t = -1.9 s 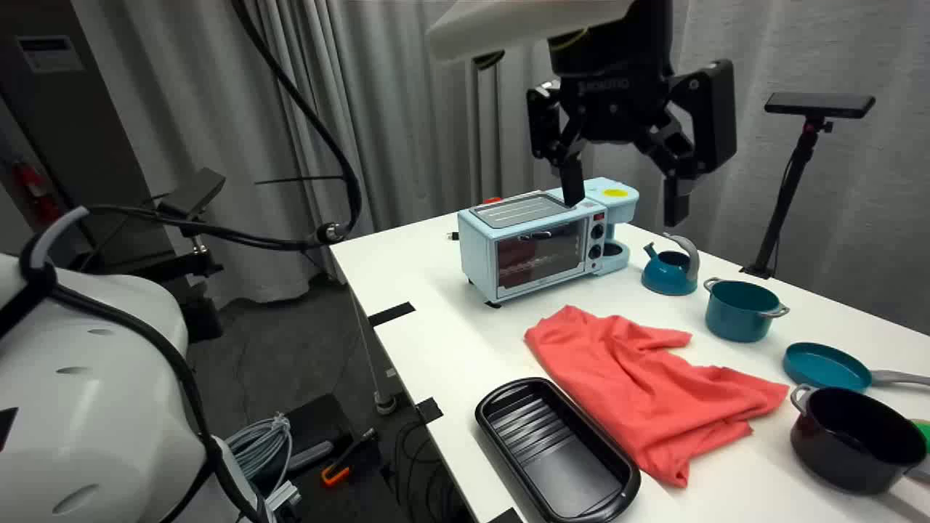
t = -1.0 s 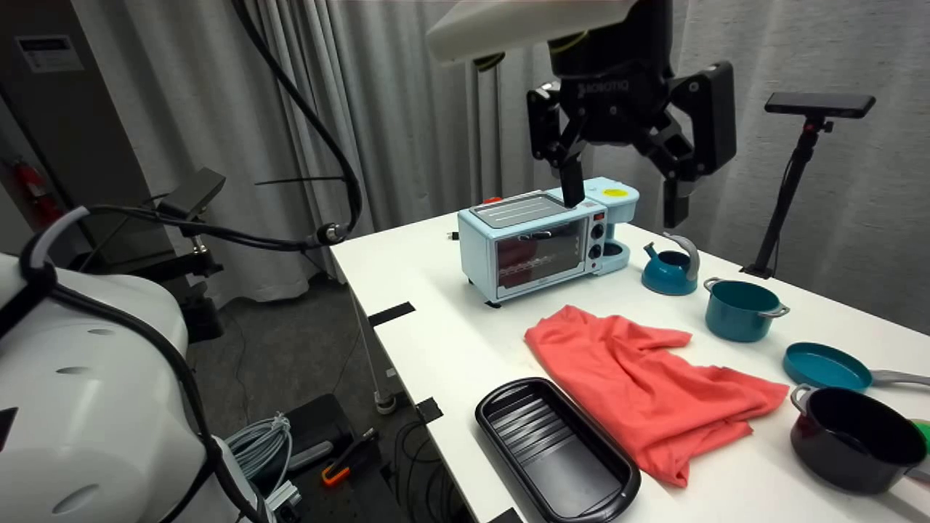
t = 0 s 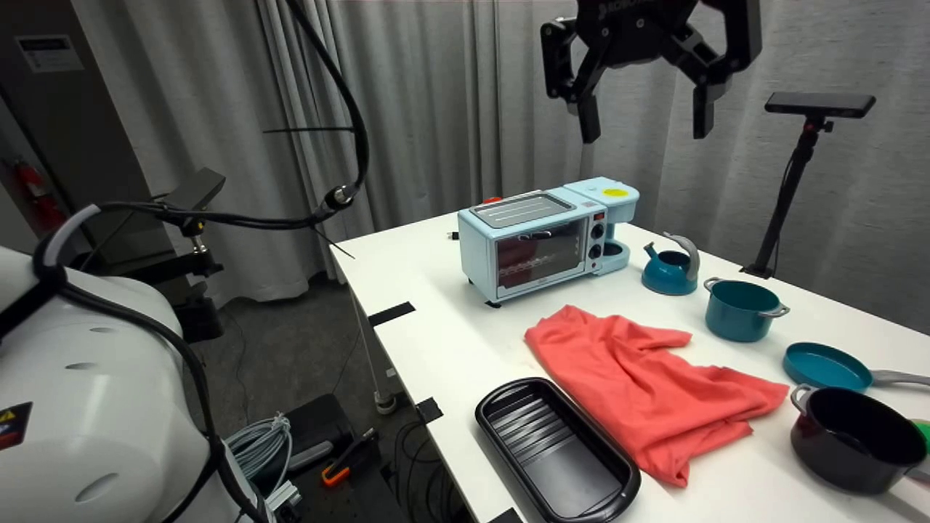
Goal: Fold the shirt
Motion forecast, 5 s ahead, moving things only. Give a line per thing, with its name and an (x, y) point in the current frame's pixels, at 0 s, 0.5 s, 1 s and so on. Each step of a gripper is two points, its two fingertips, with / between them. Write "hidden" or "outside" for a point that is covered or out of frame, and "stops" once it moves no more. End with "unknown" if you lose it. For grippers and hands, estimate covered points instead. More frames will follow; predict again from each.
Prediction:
gripper: (706, 134)/(601, 140) (708, 138)/(604, 144) (659, 202)/(577, 196) (587, 268)/(532, 255) (584, 267)/(533, 255) (589, 286)/(540, 274) (574, 328)/(530, 314) (561, 330)/(520, 320) (573, 326)/(534, 318) (588, 326)/(548, 319) (592, 328)/(557, 321)

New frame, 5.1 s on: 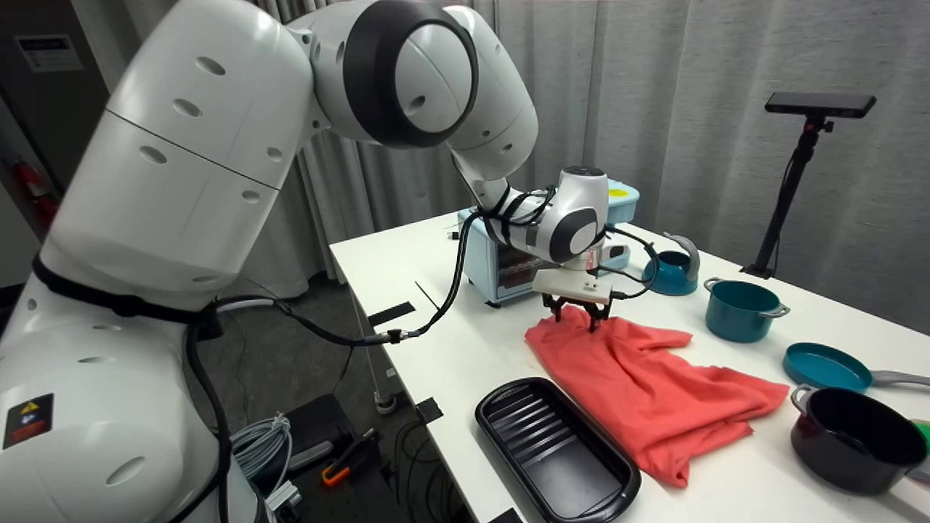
red shirt: (650, 389) (650, 389) (650, 389) (650, 389) (650, 389) (642, 385) (635, 381) (631, 374) (634, 365) (641, 365) (649, 375)
gripper: (591, 329)/(559, 321) (587, 328)/(578, 326) (594, 329)/(577, 325) (597, 329)/(573, 322) (603, 322)/(564, 312) (574, 339)/(537, 328) (561, 341)/(540, 335) (558, 323)/(558, 323) (578, 297)/(578, 297) (624, 292)/(624, 292) (668, 340)/(665, 338)

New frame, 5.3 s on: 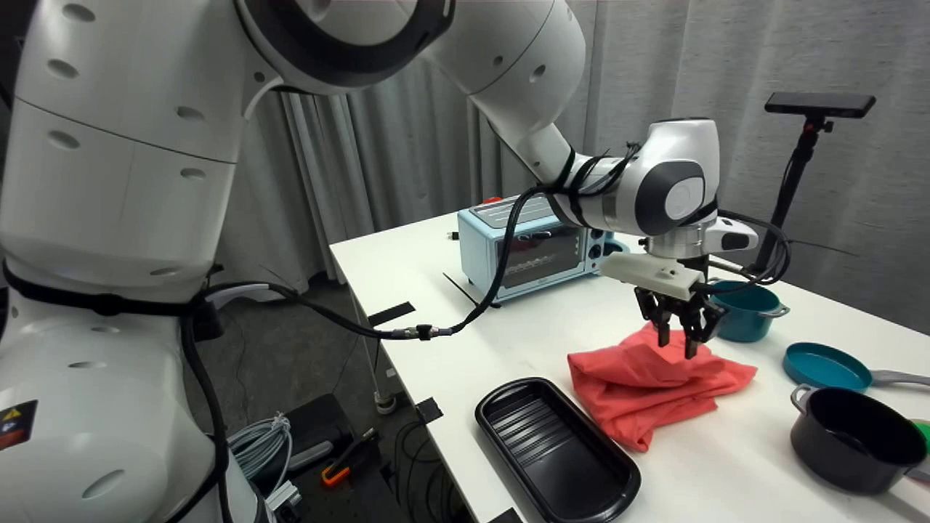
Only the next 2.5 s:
gripper: (690, 356)/(666, 346) (706, 352)/(656, 332) (711, 323)/(659, 306) (723, 277)/(668, 265) (719, 267)/(663, 256) (715, 268)/(659, 256)

